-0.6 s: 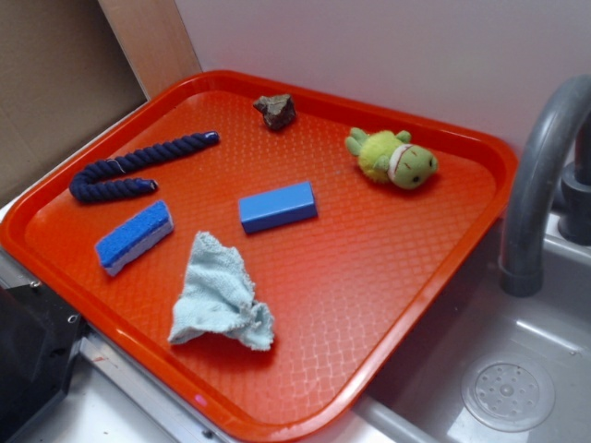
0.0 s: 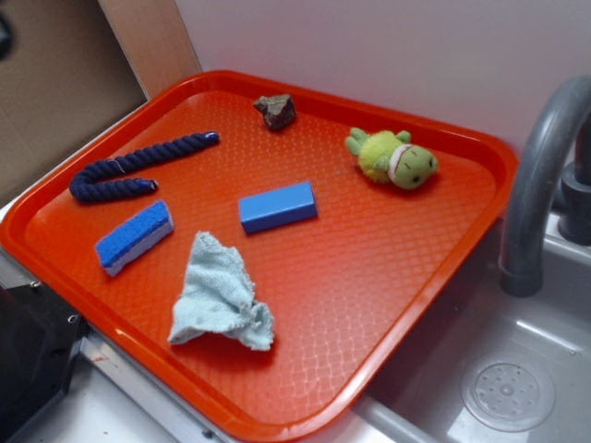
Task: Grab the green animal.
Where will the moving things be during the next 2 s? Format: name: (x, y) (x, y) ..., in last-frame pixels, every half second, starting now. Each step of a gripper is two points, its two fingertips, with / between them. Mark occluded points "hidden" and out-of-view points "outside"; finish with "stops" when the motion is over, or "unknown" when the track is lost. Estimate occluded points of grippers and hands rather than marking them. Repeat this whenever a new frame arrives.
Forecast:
robot's right gripper: outside/(11, 43) (156, 8)/(154, 67) (287, 58)/(273, 121) (368, 93)/(355, 152) (408, 151)/(389, 196)

